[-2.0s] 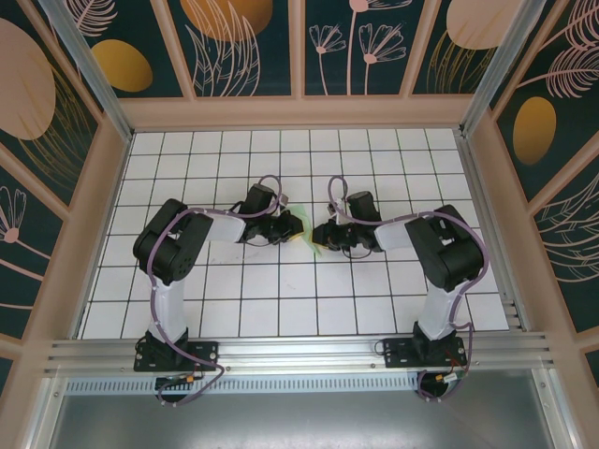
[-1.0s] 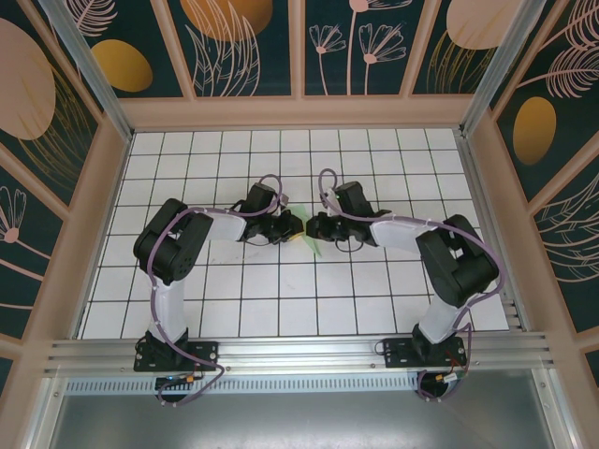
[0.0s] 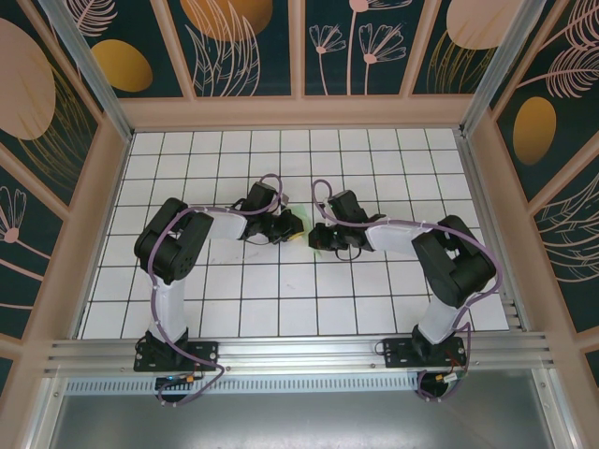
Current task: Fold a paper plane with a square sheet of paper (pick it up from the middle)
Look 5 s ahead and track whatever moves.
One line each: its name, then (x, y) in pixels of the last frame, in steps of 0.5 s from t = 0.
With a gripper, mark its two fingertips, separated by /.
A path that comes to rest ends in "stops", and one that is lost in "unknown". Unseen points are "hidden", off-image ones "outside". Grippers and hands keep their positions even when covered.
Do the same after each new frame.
robot's right gripper: (310, 242)/(311, 242) (310, 243)/(310, 243) (311, 244)/(312, 244) (308, 248)/(309, 248) (313, 249)/(313, 249) (315, 250)/(315, 250) (324, 259)/(325, 259) (325, 259)/(325, 259) (330, 260)/(330, 260) (326, 248)/(327, 248) (323, 251)/(324, 252)

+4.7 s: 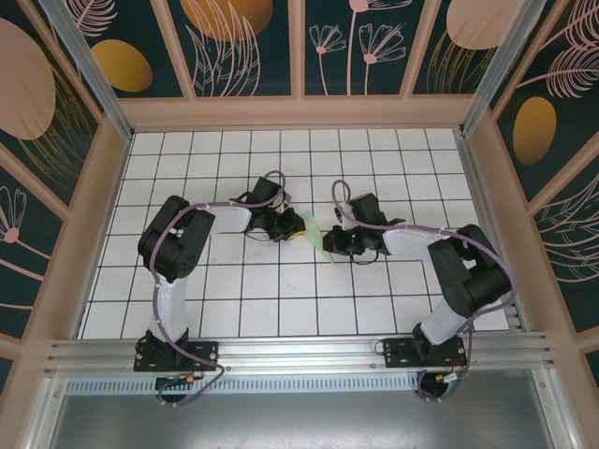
light green folded paper: (314, 232) (314, 231) (314, 231) (314, 231) (314, 230) (310, 227) (305, 223) (299, 219) stops
robot's left gripper: (301, 233)/(304, 231) (302, 228)/(306, 226) (304, 220)/(308, 218) (314, 233)/(318, 231) (306, 222)/(310, 221) (289, 207)/(293, 206) (276, 195)/(281, 194) (283, 208)/(286, 207) (301, 220)/(302, 219) stops
robot's right gripper: (323, 246)/(324, 246) (323, 250)/(323, 250) (323, 250)/(323, 250) (322, 249)/(322, 249) (322, 249)/(323, 249) (322, 250)/(323, 250) (318, 247)/(318, 247) (305, 241)/(305, 241) stops

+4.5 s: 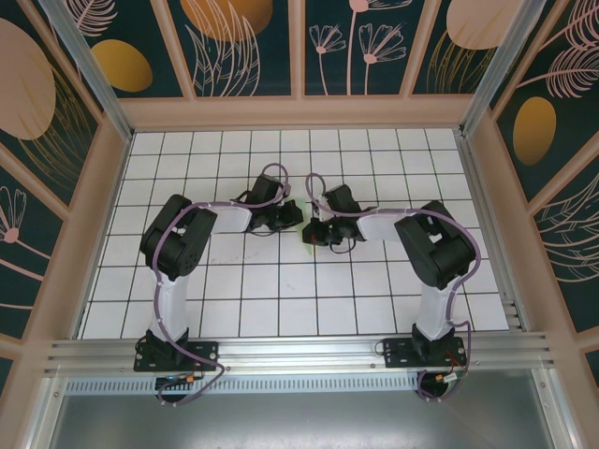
robot's left gripper: (300, 220)/(301, 219) (300, 220)/(302, 219) (300, 220)/(301, 219) (301, 220)/(301, 219) (300, 216)/(305, 215) (286, 202)/(300, 198) (289, 217)/(300, 215) (290, 211)/(291, 211) (299, 208)/(299, 207) (299, 221)/(299, 221) (295, 223)/(295, 223)
robot's right gripper: (303, 239)/(303, 239) (302, 240)/(302, 240) (307, 247)/(307, 247) (312, 255)/(312, 255) (318, 238)/(323, 239) (335, 223)/(354, 231) (334, 221)/(355, 230) (335, 221)/(354, 231) (328, 212)/(340, 219) (313, 212)/(322, 216) (309, 221)/(318, 224)

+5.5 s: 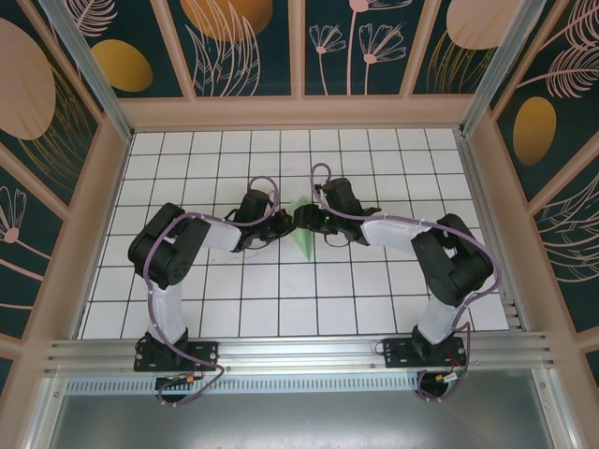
light green folded paper: (302, 224) (302, 224) (302, 224) (302, 224) (305, 223) (309, 220) (310, 215) (309, 211) stops
robot's left gripper: (295, 225)/(295, 225) (295, 225)/(295, 225) (295, 225)/(295, 224) (295, 224)/(296, 224) (295, 224)/(297, 223) (259, 199)/(272, 191) (243, 210)/(264, 198) (239, 214)/(264, 199) stops
robot's right gripper: (295, 218)/(307, 221) (302, 226)/(314, 229) (299, 235)/(312, 238) (298, 242)/(309, 245) (307, 241)/(309, 241) (312, 233)/(313, 233) (310, 229)/(315, 229) (311, 224)/(314, 224) (310, 227)/(311, 227) (309, 222)/(314, 222) (309, 216)/(314, 217)

